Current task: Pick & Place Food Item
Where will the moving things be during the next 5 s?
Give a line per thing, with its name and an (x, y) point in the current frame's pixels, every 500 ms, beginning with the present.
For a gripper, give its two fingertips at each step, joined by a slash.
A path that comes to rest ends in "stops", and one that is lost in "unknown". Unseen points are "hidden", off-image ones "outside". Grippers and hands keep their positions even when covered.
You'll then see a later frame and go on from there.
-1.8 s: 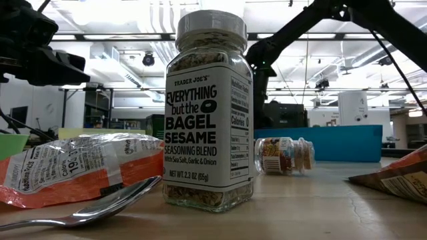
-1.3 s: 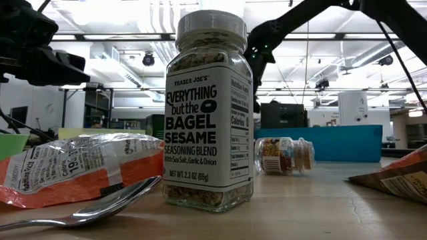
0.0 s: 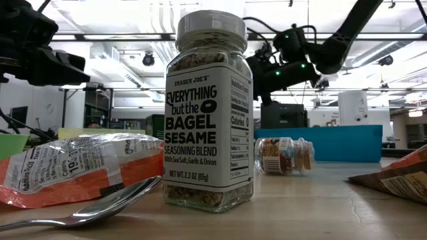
dark red snack bag: hidden hidden hidden (277, 43) (336, 23) (392, 15) hidden hidden hidden hidden hidden
robot's right gripper: (227, 94)/(227, 94) (232, 74)/(232, 74) (256, 32)/(256, 32) (279, 5)/(279, 5) outside outside outside outside outside outside outside

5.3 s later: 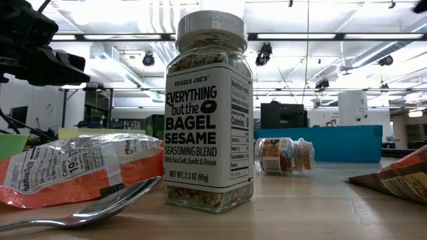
robot's right gripper: outside/(417, 9) outside/(352, 9) (320, 29)/(317, 45) (308, 25)/(303, 40) (307, 22)/(302, 38) (286, 50)/(286, 74) (258, 50)/(267, 80) (197, 29)/(219, 66) (142, 43)/(178, 80) (128, 94)/(171, 121) (128, 132)/(172, 154)

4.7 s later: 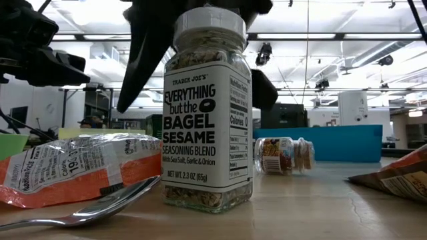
orange and yellow snack bag: (81, 169) (81, 170) (80, 167) (80, 163) (81, 156) (85, 134) (102, 80) (155, 26) (246, 2) (342, 2) hidden
robot's right gripper: (127, 111)/(170, 135) (128, 147)/(173, 168) (128, 154)/(170, 173) (145, 161)/(149, 163) (139, 151)/(140, 152) (124, 103)/(124, 103) (129, 42)/(130, 43) outside outside outside outside

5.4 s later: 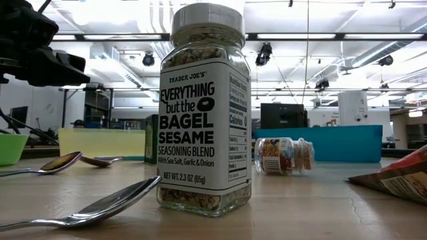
robot's right gripper: outside outside outside outside outside outside outside outside outside (242, 9)/(241, 19) (257, 22)/(258, 31)

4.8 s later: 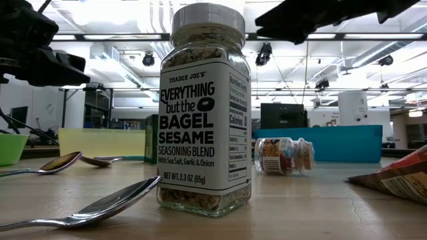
robot's right gripper: (255, 23)/(256, 33) (260, 36)/(262, 47) (269, 47)/(271, 61) (280, 66)/(278, 82) (299, 95)/(295, 111) (317, 104)/(312, 117) (314, 135)/(310, 140) (300, 152)/(300, 157) (292, 160)/(294, 163) stops

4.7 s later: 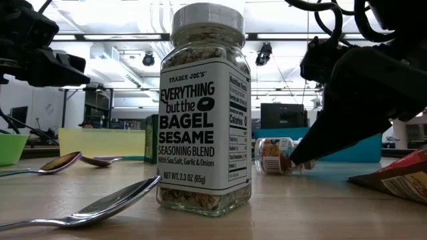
robot's right gripper: (292, 160)/(294, 163) (292, 159)/(293, 162) (292, 160)/(293, 161) (292, 159)/(292, 160) (292, 160)/(292, 160) (300, 164)/(298, 165) (308, 163)/(304, 165) (310, 162)/(306, 164) (310, 162)/(306, 164) (307, 159)/(303, 162) (306, 158)/(302, 161)

